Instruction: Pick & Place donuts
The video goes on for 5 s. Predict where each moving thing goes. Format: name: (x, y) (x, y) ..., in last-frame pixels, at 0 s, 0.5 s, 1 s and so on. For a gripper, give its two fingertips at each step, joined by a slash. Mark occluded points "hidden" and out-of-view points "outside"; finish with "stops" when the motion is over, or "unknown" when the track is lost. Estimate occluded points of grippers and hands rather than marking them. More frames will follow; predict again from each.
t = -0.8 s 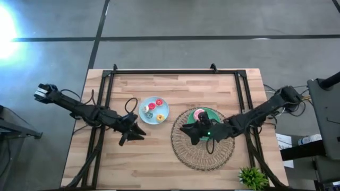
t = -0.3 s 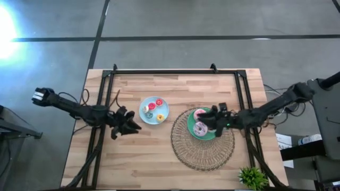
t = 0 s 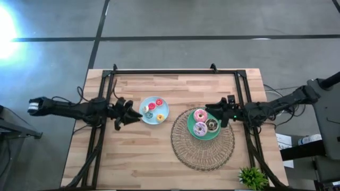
robot's left gripper: (142, 116)/(140, 119) (140, 106)/(139, 109) (141, 109)/(140, 112) (135, 119)/(134, 122) (131, 122)/(128, 125) (129, 127)/(126, 130) (129, 127)/(126, 130) (134, 112)/(134, 116) stops
robot's right gripper: (204, 110)/(205, 107) (210, 107)/(211, 103) (212, 102)/(214, 100) stops

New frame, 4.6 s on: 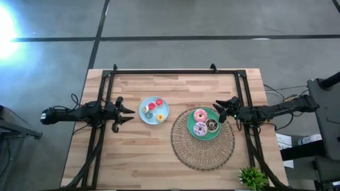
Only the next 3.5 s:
robot's right gripper: (213, 104)/(215, 102) (213, 105)/(215, 102) (214, 102)/(216, 99) (214, 107)/(215, 102) (216, 121)/(215, 115) stops

